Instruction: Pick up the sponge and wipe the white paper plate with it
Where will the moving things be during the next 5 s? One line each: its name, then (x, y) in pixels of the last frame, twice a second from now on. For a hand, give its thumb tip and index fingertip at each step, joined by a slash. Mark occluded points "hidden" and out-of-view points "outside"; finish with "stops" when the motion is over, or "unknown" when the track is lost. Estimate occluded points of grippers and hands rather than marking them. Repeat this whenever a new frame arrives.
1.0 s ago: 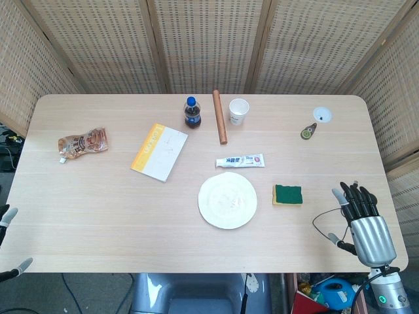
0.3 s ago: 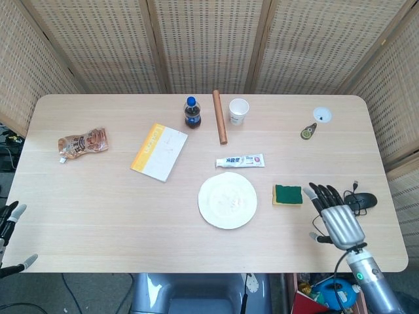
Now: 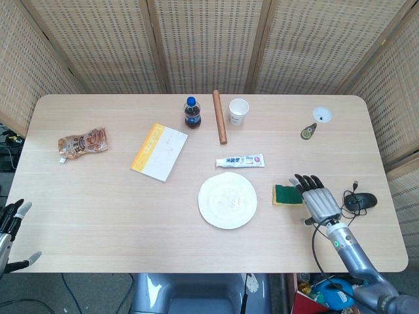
green and yellow sponge: (287, 195) (287, 195) (286, 195) (268, 191) (230, 200) (228, 207) (229, 211) (229, 210) (227, 204) (225, 206) (221, 201)
left robot hand: (41, 253)/(31, 203) (42, 247)/(31, 198) (40, 245)/(29, 196) (41, 245)/(31, 196) (43, 243)/(33, 194) stops
right robot hand: (304, 221)/(290, 179) (289, 209)/(276, 173) (285, 205)/(276, 182) (269, 203)/(259, 179) (230, 211)/(220, 188) (229, 218)/(218, 195) (229, 222)/(219, 199) (229, 219)/(220, 198) (226, 214)/(217, 193) (225, 217)/(216, 195) (220, 212)/(212, 191)

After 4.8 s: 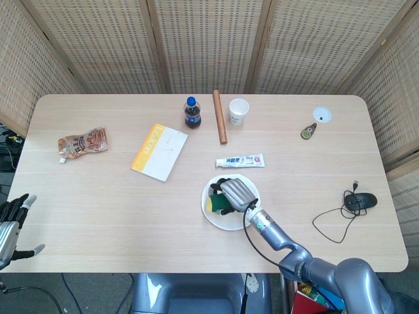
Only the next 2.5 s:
green and yellow sponge: (219, 203) (225, 198) (226, 199) (233, 211) (229, 206) (252, 186)
right robot hand: (219, 213)/(210, 192) (222, 209)/(216, 189) (223, 209)/(217, 190) (231, 222)/(223, 203) (226, 217)/(218, 198) (252, 197)/(242, 179)

